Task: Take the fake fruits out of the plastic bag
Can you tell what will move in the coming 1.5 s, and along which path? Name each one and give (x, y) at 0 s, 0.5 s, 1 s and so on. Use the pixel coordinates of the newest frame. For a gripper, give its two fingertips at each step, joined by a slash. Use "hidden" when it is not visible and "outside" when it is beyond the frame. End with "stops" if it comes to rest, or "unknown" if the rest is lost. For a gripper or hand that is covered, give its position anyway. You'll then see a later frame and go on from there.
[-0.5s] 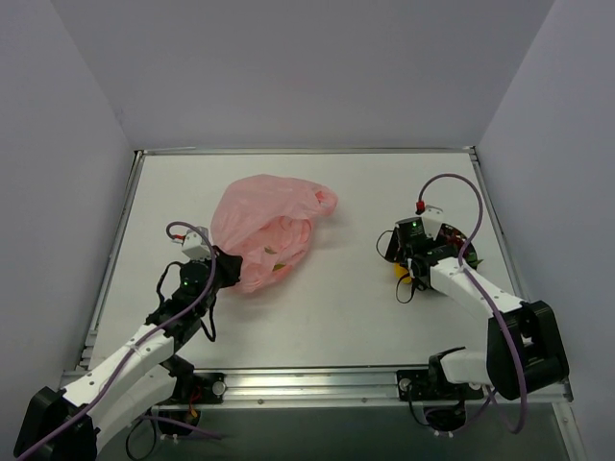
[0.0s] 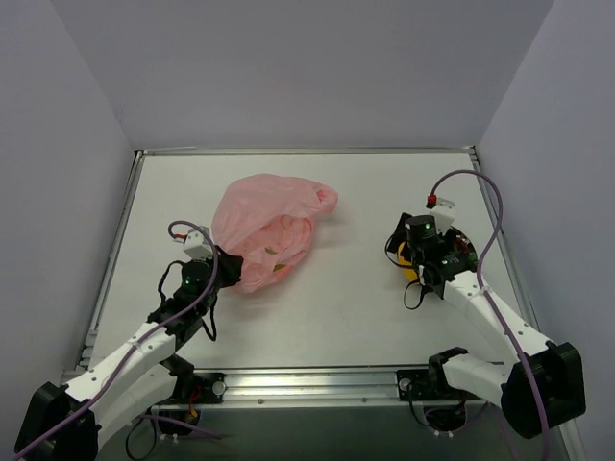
pink plastic bag: (268, 228) (277, 221) (292, 211) (292, 213)
robot's left gripper: (240, 257)/(240, 257) (245, 256)/(245, 256) (252, 237)/(262, 235) (179, 227)/(211, 216)
robot's right gripper: (397, 242)/(423, 251) (401, 230)/(401, 230) (389, 223)/(391, 223) (389, 211)/(422, 216)

